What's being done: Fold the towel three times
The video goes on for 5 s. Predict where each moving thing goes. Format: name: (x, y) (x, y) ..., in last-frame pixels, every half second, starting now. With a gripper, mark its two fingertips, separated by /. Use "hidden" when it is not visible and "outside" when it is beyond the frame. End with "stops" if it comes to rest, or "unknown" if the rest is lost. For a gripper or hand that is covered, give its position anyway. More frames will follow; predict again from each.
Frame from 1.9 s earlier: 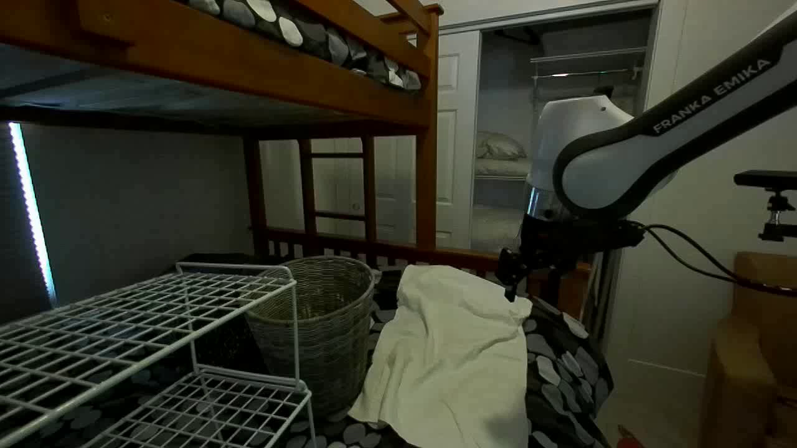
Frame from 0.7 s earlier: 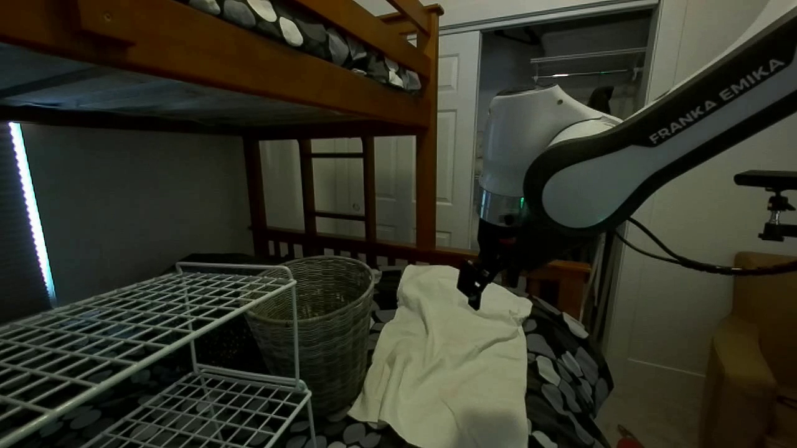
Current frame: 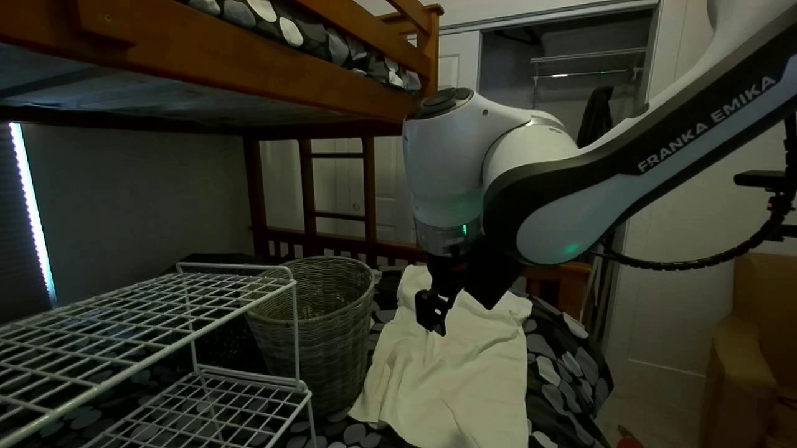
gripper: (472, 294)/(441, 329) (468, 296)/(439, 332) (446, 344)/(425, 393) (449, 379)/(434, 434) (445, 375)/(430, 430) (437, 393)/outside (439, 406)/outside (442, 405)/outside (447, 417)/(443, 434) (435, 418)/(435, 418) (414, 408)/(414, 408)

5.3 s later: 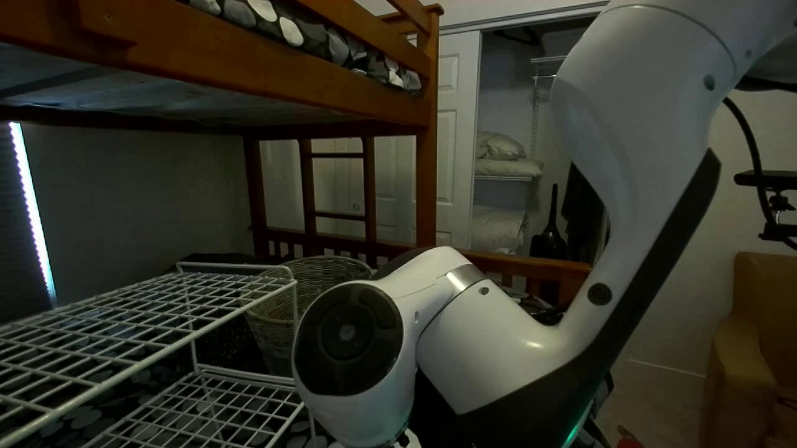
white towel: hidden (441, 402) (456, 386) (471, 369) (470, 362) (468, 339) (462, 339) (456, 340) stops
gripper: (378, 429)/(378, 429) outside (475, 376)/(475, 376) (517, 323)/(517, 323) (514, 311)/(514, 312) (501, 270)/(501, 270) (488, 267)/(488, 267) (479, 269)/(479, 269) (459, 278)/(459, 278) (458, 290)/(457, 291) (459, 278)/(444, 286)

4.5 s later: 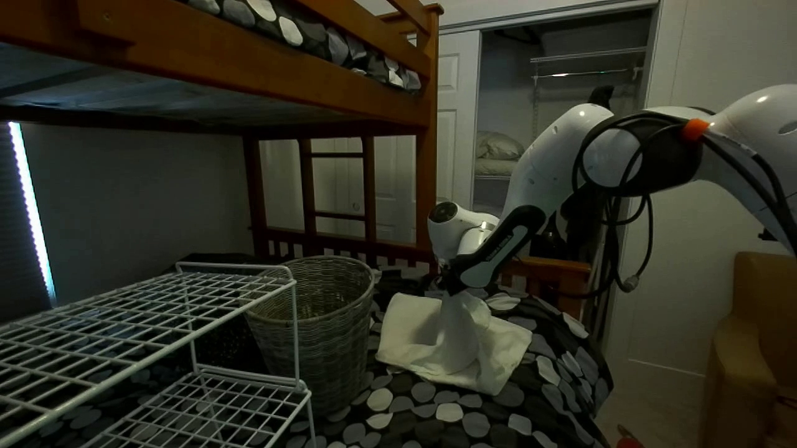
white towel: (453, 342) (452, 342) (451, 341) (451, 341) (451, 341) (451, 341) (451, 341) (451, 341) (450, 342) (448, 348) (443, 361)
gripper: (458, 289)/(458, 290) (459, 279)/(445, 286) (446, 264)/(424, 281) (441, 263)/(422, 284) (437, 285)/(421, 310) (450, 334)/(440, 367) (452, 354)/(442, 391) (445, 347)/(438, 377) (436, 365)/(434, 374) (426, 381)/(426, 382) (416, 398)/(416, 399)

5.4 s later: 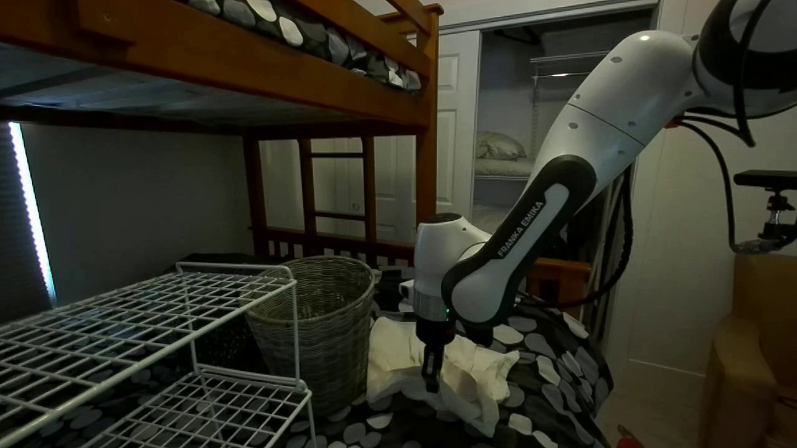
white towel: (438, 371) (442, 356) (444, 346) stops
gripper: (432, 388)/(432, 389) (454, 336)/(454, 337) (463, 320)/(463, 320) (460, 330)/(460, 331) (463, 327)/(460, 336) (471, 309)/(459, 331) (503, 325)/(479, 344) (524, 357)/(491, 365) (523, 368)/(486, 367) (522, 357)/(485, 352) (496, 349)/(460, 339)

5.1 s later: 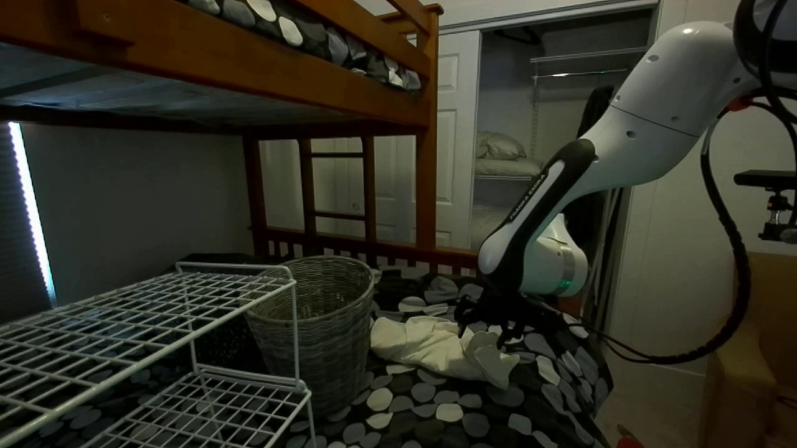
white towel: (443, 348) (443, 348) (442, 349) (441, 350) (439, 350) (438, 350) (442, 350) (461, 353) (486, 358) (480, 362) (469, 365)
gripper: (496, 346)/(461, 337) (502, 362)/(467, 352) (511, 378)/(475, 368) (511, 375)/(477, 361) (505, 386)/(474, 371) (485, 378)/(472, 371) (484, 371)/(480, 369) (530, 360)/(526, 360) (548, 341)/(544, 342) (497, 323)/(493, 324) (459, 346)/(455, 346)

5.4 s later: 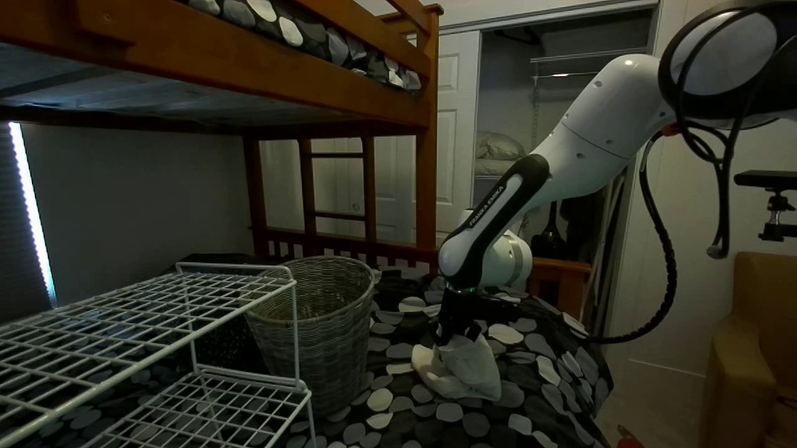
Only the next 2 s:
gripper: (448, 359)/(444, 359) (445, 371)/(432, 371) (455, 343)/(424, 342) (476, 316)/(443, 319) (505, 279)/(476, 292)

